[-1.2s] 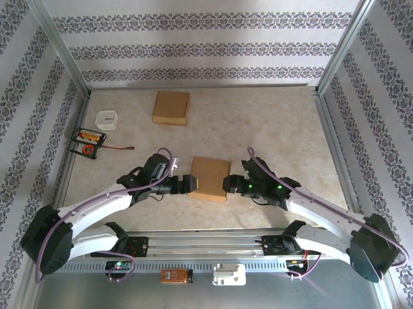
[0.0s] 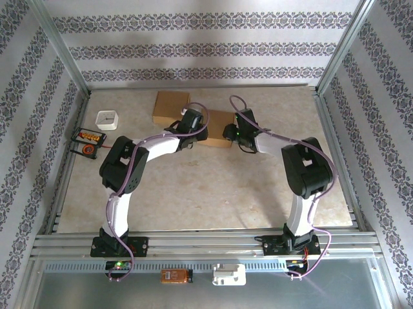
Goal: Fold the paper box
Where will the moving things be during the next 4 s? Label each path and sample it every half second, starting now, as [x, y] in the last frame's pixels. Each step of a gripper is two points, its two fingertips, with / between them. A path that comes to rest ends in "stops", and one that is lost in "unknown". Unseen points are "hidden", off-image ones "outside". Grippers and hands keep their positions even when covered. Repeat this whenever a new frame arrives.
brown cardboard box: [216, 128] [215, 114] [216, 109] stops
robot's left gripper: [198, 132]/[205, 131] [198, 113]/[203, 112] [197, 112]/[209, 109] [192, 104]/[210, 101] [165, 120]/[186, 119] [147, 149]/[171, 153] [129, 154]/[154, 159] [116, 156]/[139, 155] [123, 147]/[144, 147]
robot's right gripper: [225, 133]/[232, 136] [224, 112]/[230, 114] [218, 111]/[231, 114] [218, 87]/[236, 89] [243, 115]/[266, 112] [269, 146]/[292, 148] [266, 145]/[287, 145] [267, 141]/[289, 142] [267, 141]/[289, 141]

